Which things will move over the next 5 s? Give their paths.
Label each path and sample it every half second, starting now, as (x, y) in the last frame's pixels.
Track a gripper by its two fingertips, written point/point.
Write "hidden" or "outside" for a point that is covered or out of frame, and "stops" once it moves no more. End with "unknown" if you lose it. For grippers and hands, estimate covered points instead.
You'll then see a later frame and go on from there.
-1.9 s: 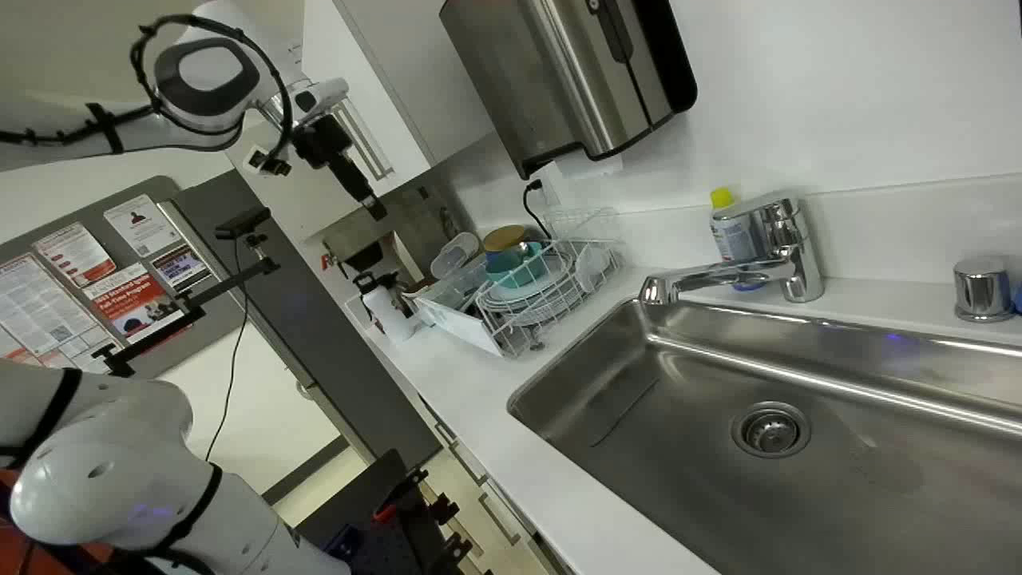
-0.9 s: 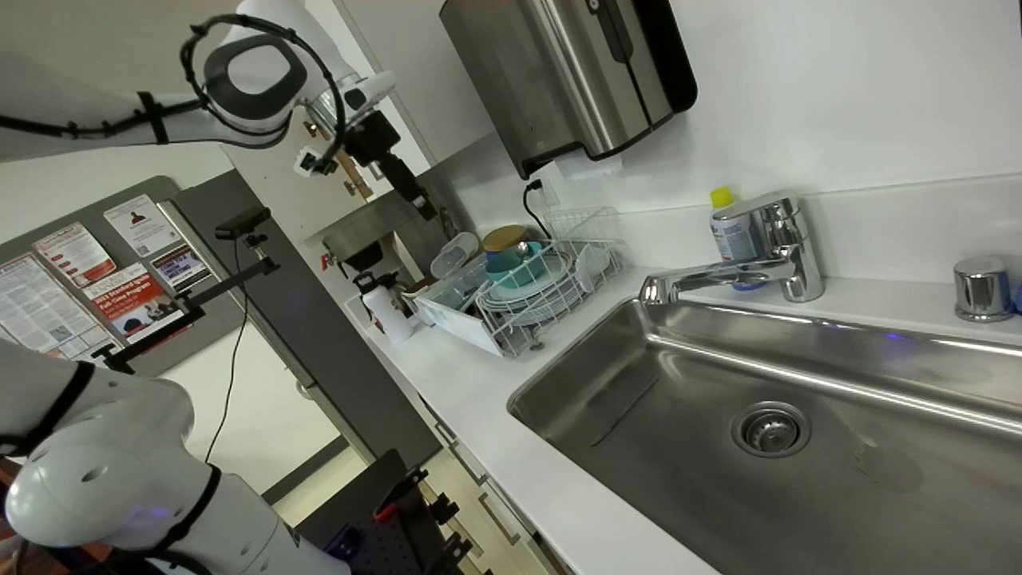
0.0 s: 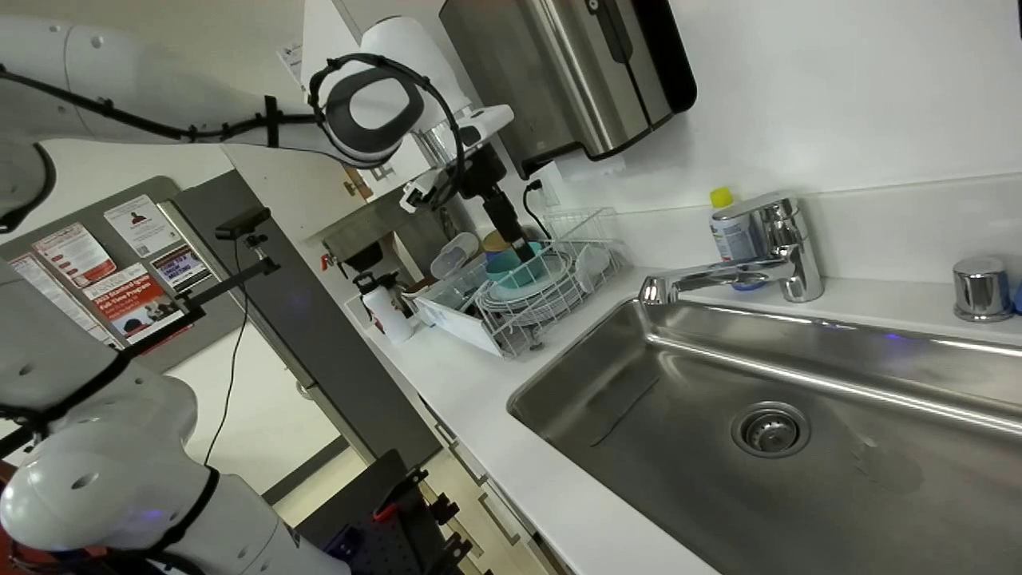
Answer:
chrome faucet spout: (714, 280) (714, 280) (714, 280) (714, 280) (714, 280) (714, 280) (716, 280) (720, 280) (727, 282) (737, 283) (752, 284)
gripper: (531, 256)/(524, 242) (562, 244)/(552, 229) (632, 238)/(615, 225) (667, 253)/(641, 245) (673, 269)/(645, 262) (678, 275)/(651, 267) (693, 291)/(670, 282) (691, 290)/(675, 285) (713, 292)/(691, 291) (733, 295)/(706, 294) (764, 295)/(731, 296)

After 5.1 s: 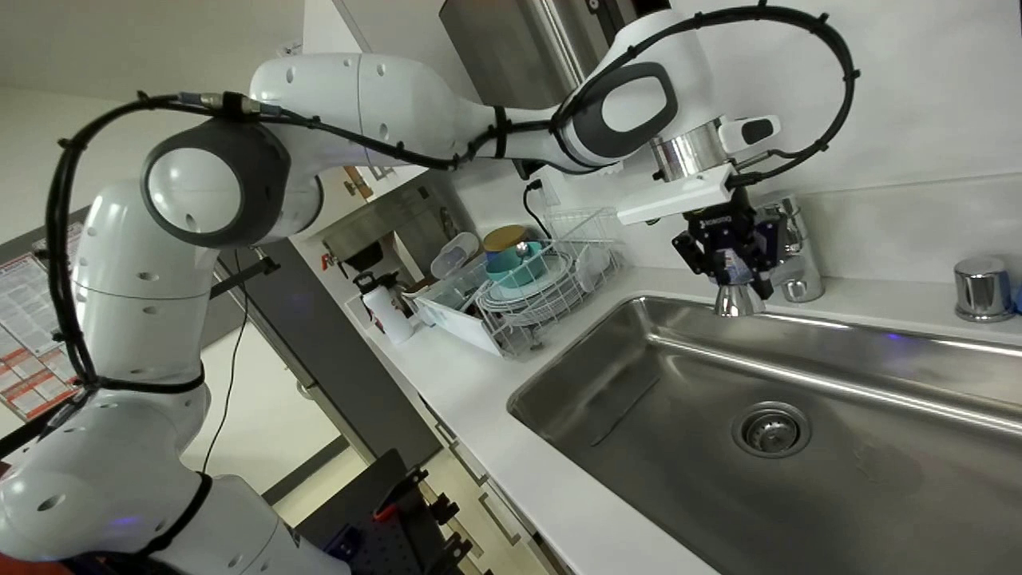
chrome faucet spout: (754, 284) (763, 284) (762, 283) (765, 282) (770, 282) (780, 280) (802, 278) (824, 276) (837, 275) stops
gripper: (768, 294)/(735, 296) (783, 293)/(748, 296) (780, 291)/(745, 295) (780, 291)/(745, 295) (803, 290)/(747, 294) (810, 292)/(765, 296) (863, 277)/(812, 288) (897, 264)/(821, 284) (917, 243)/(816, 268) (882, 212)/(775, 230) (807, 195)/(727, 199)

